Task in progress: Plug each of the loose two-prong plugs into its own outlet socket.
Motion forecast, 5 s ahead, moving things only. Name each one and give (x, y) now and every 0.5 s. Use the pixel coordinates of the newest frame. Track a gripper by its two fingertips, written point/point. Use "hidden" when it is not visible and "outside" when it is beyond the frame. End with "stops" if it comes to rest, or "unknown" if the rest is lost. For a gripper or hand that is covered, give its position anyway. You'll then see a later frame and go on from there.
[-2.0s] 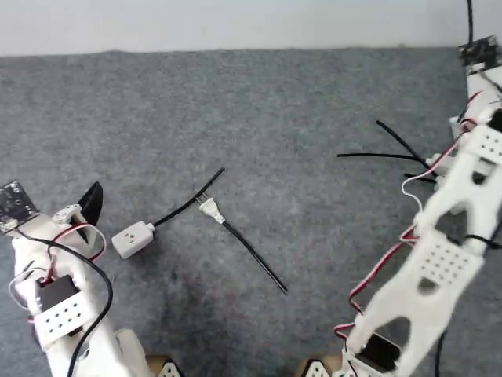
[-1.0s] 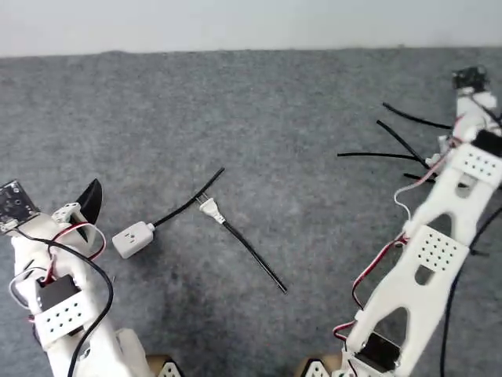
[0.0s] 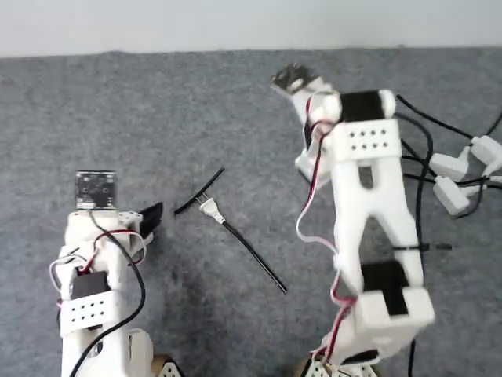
left gripper: (107, 218)/(162, 203) (113, 218)/(169, 206) (109, 220)/(163, 205) (94, 222)/(147, 200) (94, 222)/(147, 200) (94, 222)/(147, 200) (94, 222)/(147, 200) (97, 217)/(152, 197) (99, 212)/(156, 194) (109, 217)/(170, 203) (124, 228)/(190, 219)
right gripper: (315, 164)/(345, 148) (311, 226)/(340, 208) (233, 264)/(251, 236) (202, 240)/(220, 216) (197, 221)/(216, 200) (203, 217)/(218, 201) (204, 215)/(216, 203) (203, 217)/(214, 204) (202, 218)/(213, 205) (204, 223)/(214, 209) (208, 229)/(218, 214)

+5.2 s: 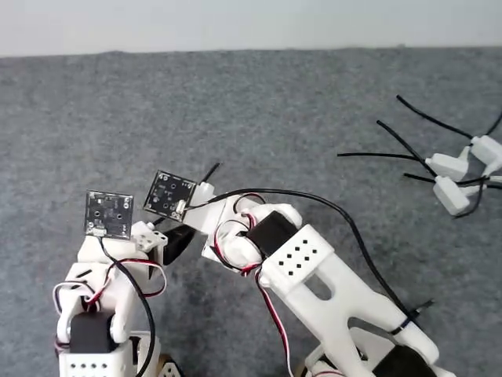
white outlet socket with black cord: (133, 240) (133, 240) (133, 240) (133, 240) (133, 240) (133, 239) (133, 235) (132, 229) stops
left gripper: (129, 232)/(196, 225) (133, 232)/(197, 225) (134, 232)/(195, 225) (106, 231)/(163, 212) (78, 222)/(133, 202) (84, 217)/(140, 234) (117, 223)/(163, 275) (114, 214)/(147, 261) (113, 214)/(127, 263) (122, 214)/(134, 255) (130, 214)/(141, 247)

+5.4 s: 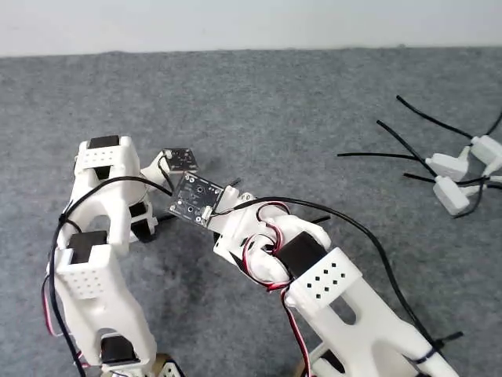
white outlet socket with black cord: (133, 229) (170, 223) (200, 218) (206, 219) stops
white two-prong plug with black cord: (221, 228) (231, 222) (238, 218) hidden hidden hidden (224, 214) (216, 207) (209, 199) hidden hidden
left gripper: (137, 214)/(147, 240) (173, 208)/(180, 235) (203, 201)/(208, 231) (207, 192)/(219, 238) (191, 184)/(209, 228) (147, 175)/(165, 194) (104, 167)/(122, 159) (101, 163)/(119, 158) (98, 163)/(115, 157) stops
right gripper: (217, 236)/(226, 220) (226, 230)/(236, 215) (234, 224)/(245, 210) (239, 222)/(250, 208) (239, 221)/(248, 206) (232, 221)/(236, 206) (225, 221)/(224, 206) (218, 215)/(213, 199) (208, 207)/(209, 190) (205, 201)/(217, 191) (204, 204)/(218, 195)

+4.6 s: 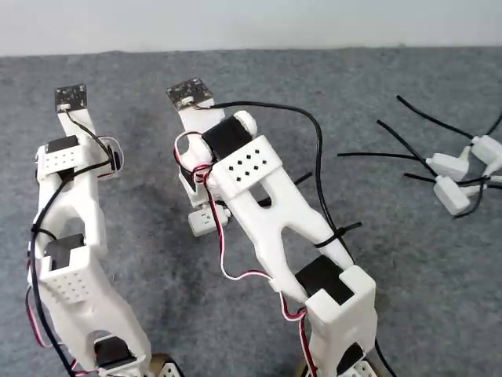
left gripper: (97, 163)/(115, 157) (97, 163)/(114, 157) (97, 163)/(114, 157) (96, 163)/(114, 157) (96, 163)/(114, 157) (110, 174)/(119, 162) (132, 191)/(127, 171) (155, 208)/(135, 180) (173, 215)/(151, 182) (189, 219)/(169, 182) (204, 223)/(186, 183)
right gripper: (204, 200)/(218, 191) (204, 205)/(218, 196) (203, 211)/(217, 202) (204, 214)/(218, 205) (205, 215)/(219, 205) (210, 214)/(223, 204) (216, 213)/(230, 202) (223, 212)/(236, 200) (225, 214)/(238, 202) (226, 218)/(239, 204) (228, 221)/(240, 207)

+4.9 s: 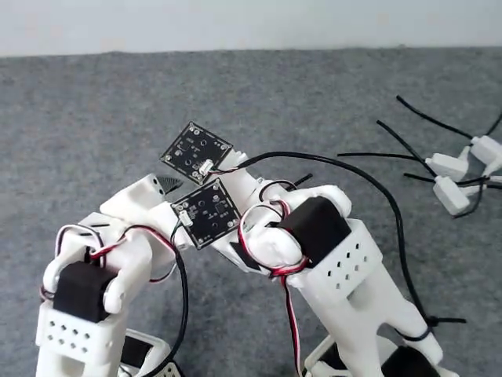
white two-prong plug with black cord: hidden hidden hidden hidden hidden (244, 229) (239, 220) hidden hidden (210, 212) (209, 212)
left gripper: (202, 222)/(184, 181) (209, 224)/(195, 191) (217, 226)/(207, 201) (219, 226)/(211, 207) (224, 229)/(215, 208) (225, 231)/(216, 204) (211, 219)/(198, 180) (160, 197)/(159, 169) (101, 187)/(113, 172) (100, 187)/(112, 171) (95, 187)/(106, 172)
right gripper: (227, 221)/(239, 207) (230, 223)/(241, 209) (232, 226)/(243, 212) (233, 227)/(244, 213) (236, 232)/(247, 218) (238, 236)/(249, 222) (231, 225)/(242, 211) (215, 219)/(226, 205) (205, 220)/(216, 205) stops

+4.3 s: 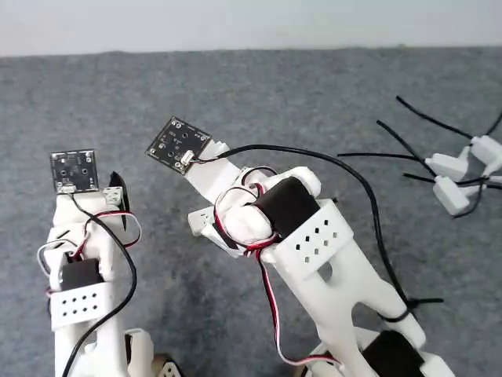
white two-prong plug with black cord: (211, 212) (209, 212) (208, 212) (206, 211) (206, 212) (205, 213) (203, 213) stops
left gripper: (102, 187)/(115, 171) (97, 187)/(109, 172) (92, 187)/(103, 172) (87, 188)/(97, 173) stops
right gripper: (206, 219)/(217, 205) (204, 218)/(215, 206) (202, 217)/(214, 206) (200, 216)/(213, 207) (199, 217)/(212, 207) (198, 218)/(211, 208) (197, 218)/(209, 209) (195, 218)/(207, 208) stops

